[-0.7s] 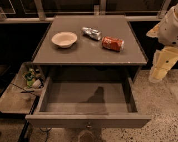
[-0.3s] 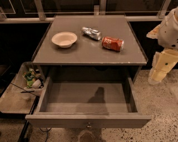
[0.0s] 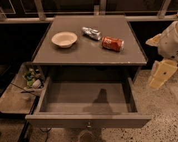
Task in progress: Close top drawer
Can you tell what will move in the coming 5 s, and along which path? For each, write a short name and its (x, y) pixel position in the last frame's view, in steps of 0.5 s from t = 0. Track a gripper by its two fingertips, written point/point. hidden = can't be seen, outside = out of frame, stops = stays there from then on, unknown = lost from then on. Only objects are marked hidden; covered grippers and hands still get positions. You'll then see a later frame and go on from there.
yellow two-finger gripper: (146, 43)/(150, 89) (141, 65)/(141, 91) (137, 81)/(137, 92) (134, 90)/(135, 93) (133, 92)/(134, 95) (132, 102)/(132, 105) (131, 111)/(132, 115) (126, 119)/(127, 122) (121, 125)/(122, 128) (118, 127)/(119, 131) (118, 127)/(119, 131)

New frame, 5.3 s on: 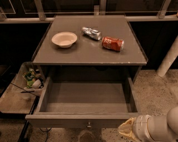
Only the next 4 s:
grey wooden drawer: (88, 98) (89, 96) (89, 89) (89, 88) (89, 87) (89, 86) (89, 85) (89, 82) (89, 75)
yellow two-finger gripper: (118, 128)/(119, 132) (120, 118)/(118, 141) (122, 112)/(120, 141) (116, 109)/(115, 125) (111, 106)/(111, 108) (111, 107)/(110, 109) (110, 108)/(110, 110) (111, 98)/(108, 113) (113, 86)/(108, 113)

